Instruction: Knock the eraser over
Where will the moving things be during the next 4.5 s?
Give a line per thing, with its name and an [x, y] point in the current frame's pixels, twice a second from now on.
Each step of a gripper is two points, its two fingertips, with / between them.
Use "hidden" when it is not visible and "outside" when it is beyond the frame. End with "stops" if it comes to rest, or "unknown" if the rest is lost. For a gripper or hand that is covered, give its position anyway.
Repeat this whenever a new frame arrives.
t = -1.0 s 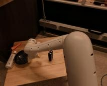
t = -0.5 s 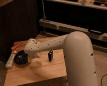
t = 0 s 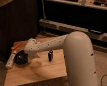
robot's right gripper: [28, 61]/[38, 56] [28, 61]/[38, 56] [28, 61]/[38, 56] [28, 61]/[38, 56] [30, 59]/[36, 56] [33, 51]/[34, 51] [43, 51]/[44, 51] [54, 55]/[55, 55] [56, 53]/[57, 53] [51, 50]/[52, 50]

